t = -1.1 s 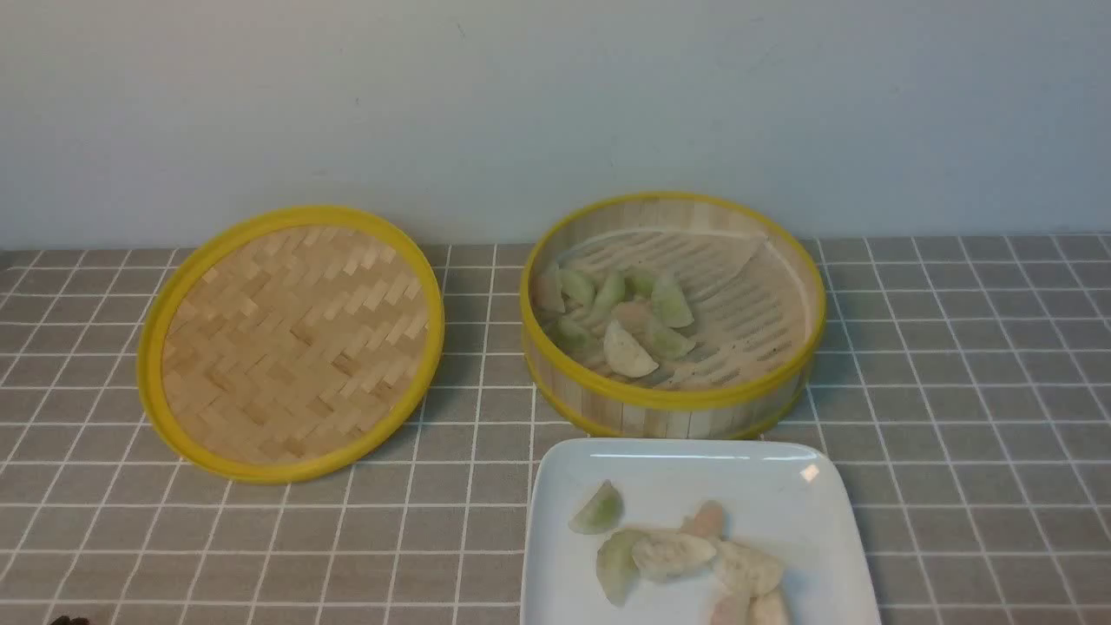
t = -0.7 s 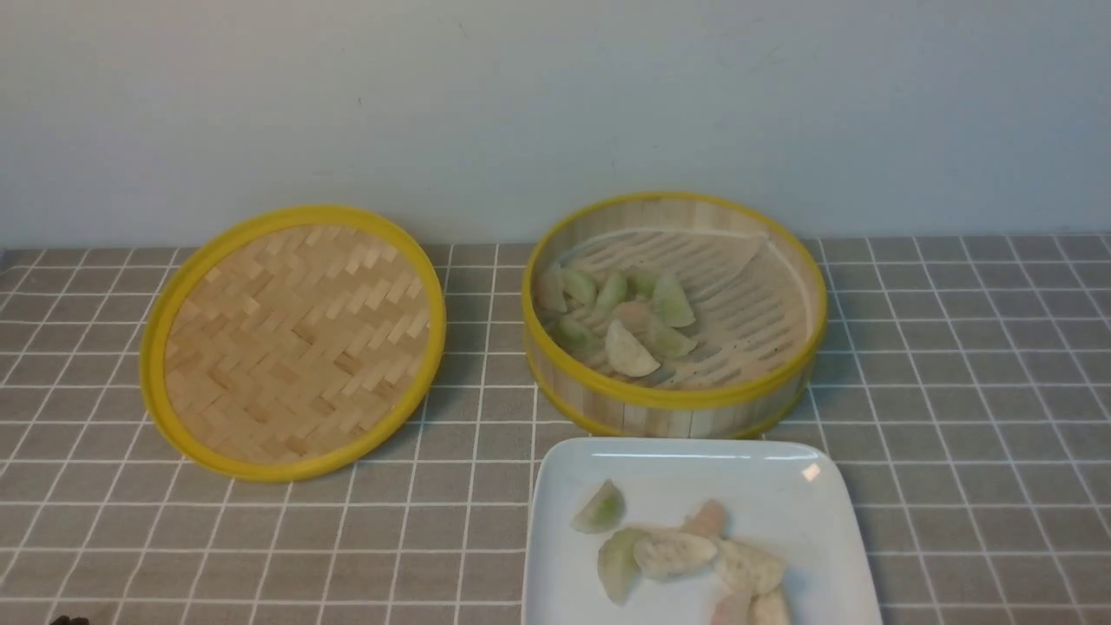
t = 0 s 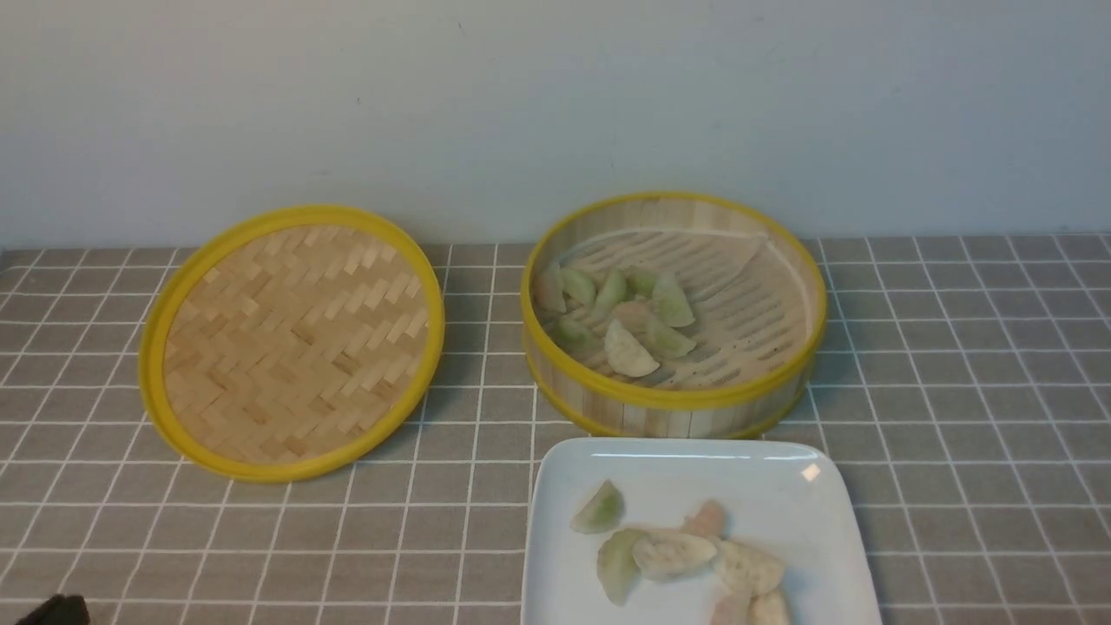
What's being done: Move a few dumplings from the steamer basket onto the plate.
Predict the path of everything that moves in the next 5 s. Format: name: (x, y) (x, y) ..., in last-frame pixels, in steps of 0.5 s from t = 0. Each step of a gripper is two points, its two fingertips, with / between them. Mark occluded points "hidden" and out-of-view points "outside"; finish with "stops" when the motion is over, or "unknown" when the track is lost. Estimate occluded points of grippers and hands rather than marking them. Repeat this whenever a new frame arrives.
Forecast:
white dumpling: (628, 352) (628, 352) (628, 352) (628, 352) (628, 352) (626, 356) (624, 347) (640, 403) (653, 499) (654, 493) (654, 488)
robot's left gripper: outside outside (335, 252)/(335, 252) (594, 280)/(594, 280) (635, 301)/(665, 311) (612, 332)/(663, 350) (625, 343)/(655, 353) (624, 353)/(659, 371) (664, 470)/(695, 496) (638, 303)/(701, 340) (578, 304)/(628, 331)

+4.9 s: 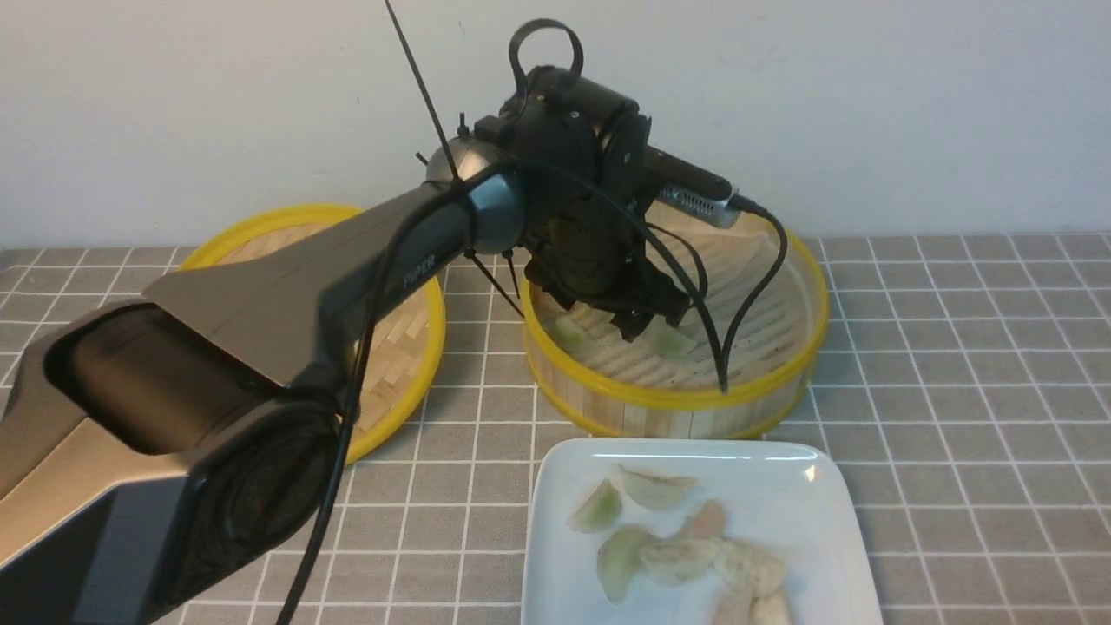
green dumpling: (575, 337) (575, 337) (575, 337) (638, 236) (635, 423) (628, 595) (612, 608) (597, 621) stops
robot's left gripper: (582, 299)/(633, 326) (558, 310)/(603, 341) (574, 325)/(609, 339) (630, 212)/(672, 228) (594, 473)/(640, 499) (625, 576)/(686, 622) (669, 435)/(675, 439) (507, 161)/(507, 161) (24, 124)/(24, 124) (51, 584)/(51, 584) outside

